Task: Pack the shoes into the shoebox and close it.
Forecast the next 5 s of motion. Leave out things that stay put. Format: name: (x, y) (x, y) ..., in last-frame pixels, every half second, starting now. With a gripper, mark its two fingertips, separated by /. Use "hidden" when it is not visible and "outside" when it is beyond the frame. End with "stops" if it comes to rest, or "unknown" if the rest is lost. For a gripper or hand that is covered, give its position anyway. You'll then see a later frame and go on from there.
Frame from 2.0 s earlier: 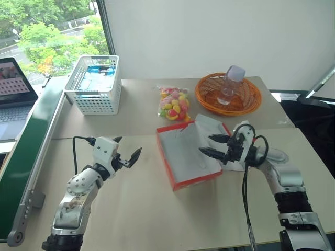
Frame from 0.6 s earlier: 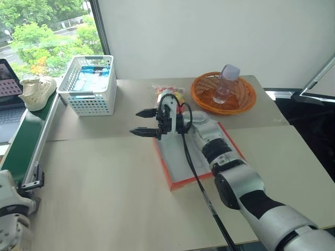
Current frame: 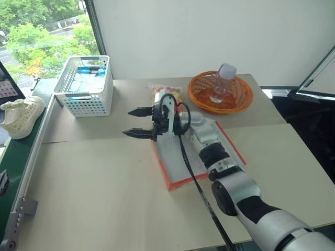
cream perforated shoe: (23, 117) (10, 142) (7, 156) (67, 119) (141, 72) (154, 76) (170, 77) (178, 83) (179, 85) (184, 84) (187, 133)
left gripper: (0, 178)/(6, 170) (0, 165)/(6, 168) (4, 168)/(14, 173) (66, 134)/(73, 137) (136, 90)/(143, 94) (148, 93)/(154, 96) (163, 95)/(168, 98) (171, 101)/(177, 104) (166, 103)/(174, 109) (142, 104)/(161, 121) (140, 119)/(157, 136)
right gripper: (127, 113)/(122, 132) (137, 110)/(132, 129) (143, 107)/(138, 127) (156, 93)/(152, 102) (169, 76)/(167, 74) (196, 88)/(193, 85) (186, 93)/(184, 89) (183, 88)/(180, 83) (188, 79)/(186, 75) (192, 76)/(189, 72) (188, 121)/(186, 123)

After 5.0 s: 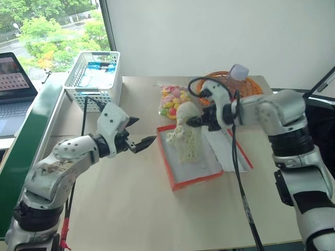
cream perforated shoe: (187, 133) (206, 150) (204, 152) (201, 155) (200, 155) (200, 155) (198, 155) (197, 155) (198, 155) stops
cream perforated shoe: hidden hidden hidden hidden hidden (47, 85) (36, 103) (23, 125) (10, 152) (7, 170) (39, 114)
red shoebox with hinged lid: (199, 152) (206, 152) (206, 153) (202, 154) stops
left gripper: (140, 119)/(157, 136) (135, 120)/(153, 136) (131, 122)/(151, 137) (121, 124)/(142, 138) (85, 134)/(110, 142) (25, 156)/(58, 153) (2, 158)/(36, 156) (0, 144)/(13, 139) (0, 148)/(19, 143) (11, 153)/(16, 154) (41, 98)/(47, 99)
right gripper: (188, 121)/(186, 123) (200, 135)/(201, 141) (192, 131)/(194, 145) (183, 115)/(180, 134) (163, 104)/(155, 123) (129, 117)/(125, 138) (132, 122)/(128, 145) (135, 123)/(131, 146) (140, 125)/(135, 147) (141, 124)/(137, 146) (144, 115)/(137, 134)

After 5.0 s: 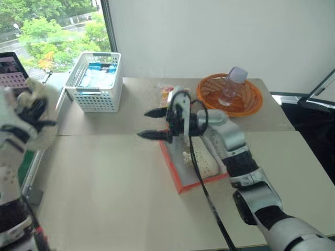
cream perforated shoe: (39, 114) (118, 92) (145, 100) (151, 98) (159, 89) (189, 102) (189, 138) (190, 154) (188, 158) (185, 160) (186, 160)
left gripper: (41, 98)/(47, 99) (122, 77)/(126, 78) (150, 88)/(154, 89) (158, 86)/(162, 87) (147, 84)/(163, 91) (125, 98)/(143, 111) (123, 101)/(142, 113) (116, 101)/(138, 113) (114, 102)/(137, 114) (113, 104)/(136, 116) (130, 112)/(147, 127)
right gripper: (144, 115)/(137, 134) (149, 84)/(147, 80) (163, 87)/(156, 69) (158, 82)/(155, 76) (169, 76)/(166, 71) (192, 81)/(190, 83) (187, 116)/(186, 119) (183, 136)/(182, 140) (177, 143)/(176, 147) (171, 149)/(168, 153) (196, 155)/(193, 158)

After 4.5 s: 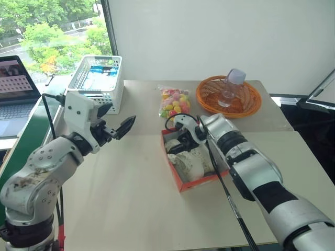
cream perforated shoe: (204, 154) (205, 153) (206, 153) (205, 152) (202, 151) (202, 152) (193, 153) hidden hidden hidden hidden
cream perforated shoe: (185, 160) (186, 160) (187, 160) (186, 160) (184, 159) (184, 159) (169, 151) hidden hidden hidden hidden
red shoebox with hinged lid: (204, 153) (205, 153) (206, 154) (205, 153) (202, 152) (206, 152) (198, 144) (182, 154) (184, 154) stops
left gripper: (113, 104)/(136, 116) (130, 112)/(147, 127) (147, 120)/(158, 139) (157, 130)/(163, 151) (152, 129)/(159, 151) (145, 128)/(153, 149) (143, 127)/(151, 149) (142, 128)/(151, 149) (127, 139)/(139, 157) (120, 142)/(134, 159) (131, 139)/(145, 156)
right gripper: (171, 149)/(168, 153) (196, 155)/(193, 158) (221, 162)/(218, 164) (242, 203)/(240, 205) (227, 177)/(225, 178) (238, 158)/(236, 159) (228, 145)/(226, 146) (216, 126)/(214, 128) (164, 133)/(162, 135) (167, 152)/(165, 154) (190, 132)/(188, 151)

